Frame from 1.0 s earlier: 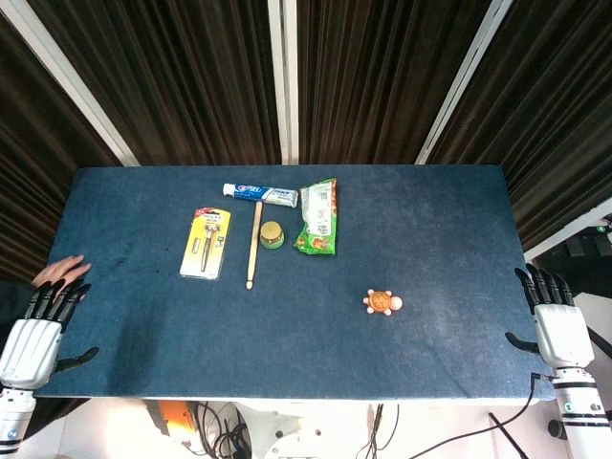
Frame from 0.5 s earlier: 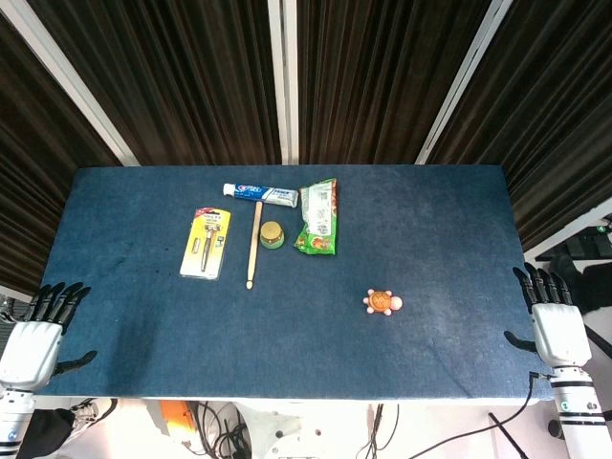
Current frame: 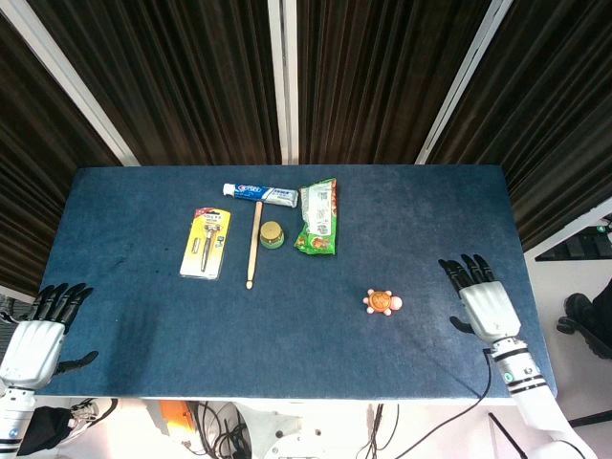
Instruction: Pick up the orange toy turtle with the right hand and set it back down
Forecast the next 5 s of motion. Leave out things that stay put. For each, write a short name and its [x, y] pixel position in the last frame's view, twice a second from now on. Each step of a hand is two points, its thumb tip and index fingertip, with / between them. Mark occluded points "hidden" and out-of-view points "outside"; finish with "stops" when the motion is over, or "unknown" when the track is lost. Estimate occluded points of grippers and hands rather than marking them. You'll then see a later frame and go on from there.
orange toy turtle: [382, 302] [382, 302] [382, 302] [379, 300] [381, 297] [385, 300] [388, 298] [392, 300] [395, 298] [395, 295] [398, 293]
right robot hand: [450, 317]/[439, 259] [399, 309]/[381, 266] [388, 308]/[373, 279] [383, 306]/[373, 285] [384, 304]/[375, 282] [386, 310]/[374, 283] [386, 305]/[380, 289] [389, 305]/[385, 291] [395, 306]/[384, 278] [394, 301]/[389, 286] [395, 297]/[393, 286]

